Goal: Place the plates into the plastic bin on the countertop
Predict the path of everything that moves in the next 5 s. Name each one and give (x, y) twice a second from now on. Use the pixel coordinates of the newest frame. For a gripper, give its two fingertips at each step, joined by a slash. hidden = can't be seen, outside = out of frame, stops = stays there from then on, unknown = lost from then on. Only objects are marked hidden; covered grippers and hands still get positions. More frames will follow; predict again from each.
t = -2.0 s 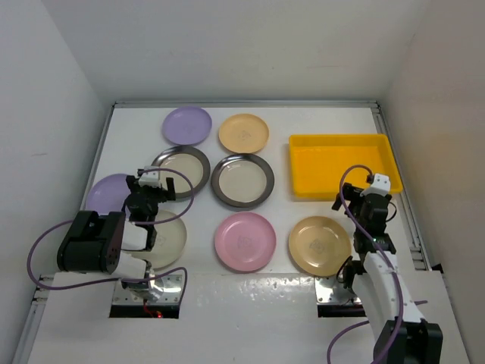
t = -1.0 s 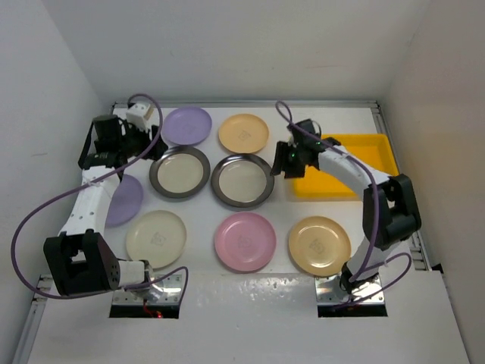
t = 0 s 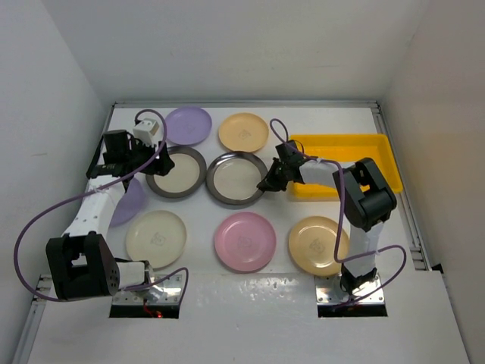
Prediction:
metal-rimmed plate: (237, 178) (250, 161) (325, 149) (339, 166) stops
metal-rimmed plate: (176, 172) (175, 172) (174, 172) (174, 172) (174, 172) (175, 172) (181, 174) (192, 182) (214, 180) (215, 183) (248, 170)
robot's left gripper: (158, 159)/(174, 163) (159, 158)/(175, 163) (160, 150)/(177, 154) (153, 143)/(170, 145) (147, 159)/(165, 159) (155, 160)/(162, 160) (161, 164)/(165, 164) (172, 168)/(174, 168) (205, 154)/(205, 154) (210, 156)/(210, 156) (193, 123)/(206, 135)
robot's right gripper: (262, 188)/(263, 188) (268, 165)/(269, 165) (340, 156)/(340, 156) (358, 176)/(359, 177) (358, 171)/(369, 184) (359, 166)/(378, 178) (363, 174)/(379, 186) (342, 157)/(360, 165) (259, 167)/(273, 164) (237, 173)/(240, 173) (257, 165)/(257, 165)

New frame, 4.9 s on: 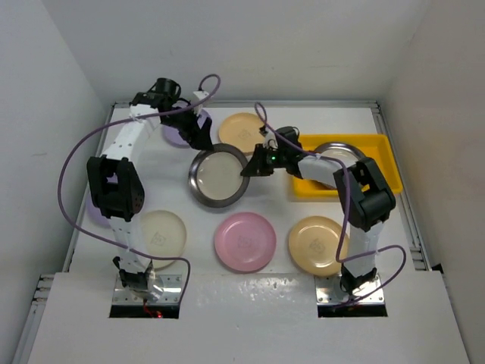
metal-rimmed plate: (219, 175) (326, 154) (349, 158) (340, 165) stops
tan plate: (320, 246) (320, 246) (320, 246) (320, 246) (320, 246) (320, 246) (301, 235) (299, 188) (342, 160) stops
pink plate: (245, 242) (245, 242) (245, 242) (245, 242) (245, 242) (245, 242) (237, 243) (231, 244) stops
robot's left gripper: (201, 135)/(212, 147) (151, 114)/(170, 121) (153, 121)/(172, 126) (154, 124)/(173, 129) (156, 124)/(174, 130) (165, 127)/(182, 135) (164, 125)/(182, 134) (161, 125)/(179, 134) (138, 105)/(161, 117) (132, 106)/(156, 118) (109, 138)/(135, 141)
robot's right gripper: (243, 172)/(244, 172) (361, 145)/(361, 146) (357, 177)/(359, 181) (363, 171)/(375, 184) (348, 193)/(368, 210) (338, 238)/(355, 248) (332, 240)/(332, 240) (315, 200)/(315, 200) (367, 173)/(367, 173) (355, 171)/(370, 182) (274, 174)/(290, 170)

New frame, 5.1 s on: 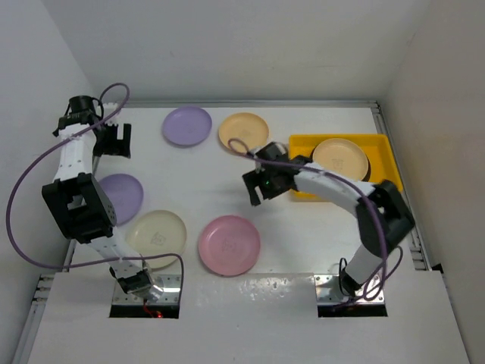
pink plate: (229, 245) (230, 242) (331, 150) (345, 159) (341, 161) stops
purple plate: (114, 199) (114, 199) (114, 199) (114, 199) (115, 199) (128, 190) (174, 156) (221, 155) (256, 154) (349, 153) (343, 159)
robot's left gripper: (104, 154)/(130, 155) (101, 162)/(128, 166) (104, 162)/(129, 165) (97, 163)/(123, 165) (68, 191)/(94, 185) (99, 203)/(99, 203) (157, 136)/(157, 136) (199, 139)/(199, 139) (184, 135)/(201, 147) (143, 176)/(162, 185) (134, 206)/(151, 214)
robot's right gripper: (254, 202)/(271, 194) (253, 222)/(253, 222) (351, 158)/(351, 158) (366, 173)/(367, 174) (352, 168)/(372, 181) (335, 158)/(359, 165) (265, 161)/(290, 155) (247, 151)/(258, 149) (294, 158)/(294, 158) (366, 172)/(366, 172) (357, 164)/(375, 177)

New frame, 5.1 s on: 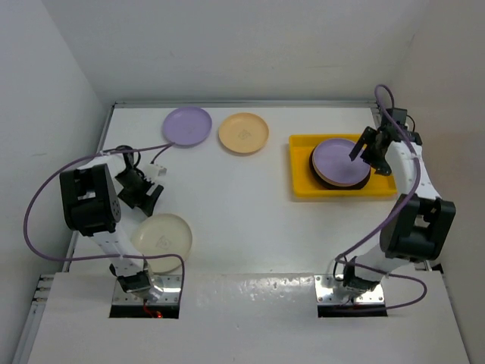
cream plate: (161, 243) (161, 243) (168, 231) (199, 192) (235, 168) (289, 160) (346, 158) (343, 159) stops
tan plate: (243, 133) (243, 133) (243, 133) (243, 133) (243, 133) (243, 133) (243, 133) (243, 133) (242, 133) (246, 132) (287, 135)
robot's left gripper: (135, 207)/(151, 216) (139, 192)/(154, 205) (149, 221)/(150, 221) (183, 166)/(183, 166) (187, 159)/(193, 163) (167, 150)/(186, 159) (166, 150)/(185, 159) (160, 150)/(180, 157) (155, 144)/(176, 146) (157, 140)/(178, 140) (156, 137)/(176, 134)
robot's right gripper: (356, 160)/(376, 171) (353, 161)/(376, 170) (333, 166)/(350, 170) (243, 175)/(263, 169) (238, 167)/(238, 167) (360, 160)/(360, 160) (359, 165)/(372, 180) (319, 139)/(335, 143) (268, 131)/(280, 136) (266, 137)/(266, 137) (321, 122)/(321, 122)

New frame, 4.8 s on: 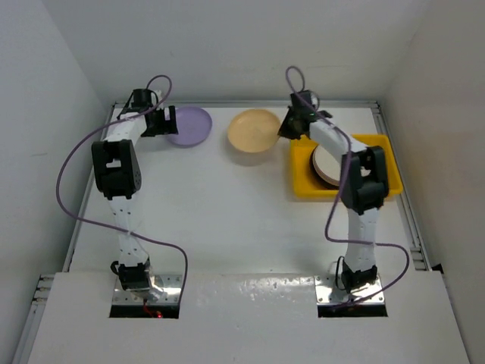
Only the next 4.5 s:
tan plate: (255, 130) (351, 145) (343, 158) stops
purple plate: (187, 126) (187, 126) (195, 133) (206, 150) (233, 159) (239, 161) (308, 151) (347, 151) (344, 156) (344, 156)
robot's left gripper: (155, 134)/(176, 132) (160, 135)/(174, 132) (174, 133)/(174, 133) (190, 132)/(190, 132) (215, 142)/(215, 142) (216, 142)/(217, 143) (193, 132)/(211, 141) (189, 131)/(207, 140) (183, 134)/(202, 144) (176, 173)/(194, 183)
robot's right gripper: (283, 133)/(283, 133) (377, 159)/(377, 159) (360, 169)/(375, 181) (328, 145)/(350, 152) (262, 154)/(272, 154) (258, 157)/(258, 157) (359, 148)/(359, 148) (363, 164)/(377, 175) (376, 155)/(399, 174) (348, 213)/(366, 235)

